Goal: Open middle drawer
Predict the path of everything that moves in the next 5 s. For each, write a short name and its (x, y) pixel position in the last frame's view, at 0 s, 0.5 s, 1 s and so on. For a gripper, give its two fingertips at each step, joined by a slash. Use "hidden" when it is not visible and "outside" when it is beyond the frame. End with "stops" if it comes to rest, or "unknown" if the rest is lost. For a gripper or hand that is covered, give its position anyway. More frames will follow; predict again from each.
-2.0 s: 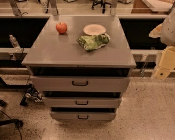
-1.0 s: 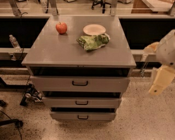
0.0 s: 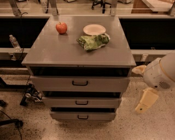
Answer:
robot gripper: (132, 71)/(136, 113) (123, 83)/(123, 119) (117, 89)/(115, 123) (112, 92)/(111, 126) (106, 94)/(106, 129) (104, 96)/(104, 129) (102, 97)/(101, 129) (101, 96)/(98, 126) (99, 95)/(95, 123) (99, 95)/(95, 123) (98, 94)/(94, 122)

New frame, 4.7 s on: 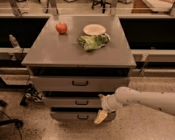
grey drawer with black handle: (82, 100) (82, 100) (82, 100) (82, 100) (82, 100) (82, 100) (81, 101) (81, 104) (81, 106) stops
robot gripper: (98, 95)/(95, 123) (97, 94)/(94, 122) (96, 94)/(93, 120) (95, 93)/(92, 118) (94, 93)/(92, 116) (94, 94)/(91, 112) (93, 97)/(92, 107) (93, 103)/(92, 110) (94, 106)/(93, 114) (95, 108)/(94, 115) (95, 109)/(95, 117)

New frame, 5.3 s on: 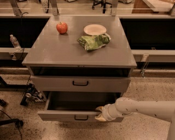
robot gripper: (96, 109)/(95, 118) (96, 109)/(95, 118) (96, 109)/(95, 118) (96, 110)/(95, 118) (96, 110)/(95, 118) (96, 110)/(95, 118) (96, 110)/(95, 118) (96, 110)/(95, 120) (97, 112)/(95, 125) (100, 105)/(97, 129) (98, 107)/(96, 126)

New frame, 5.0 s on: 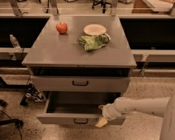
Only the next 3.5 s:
grey drawer with black handle: (81, 109) (81, 110) (81, 112) (81, 113) stops
robot gripper: (98, 107)/(96, 126) (98, 113)/(96, 123) (98, 118)/(97, 127) (98, 120)/(97, 129) (99, 120)/(97, 130) (99, 120)/(97, 131) (99, 119)/(97, 137) (102, 114)/(100, 139)

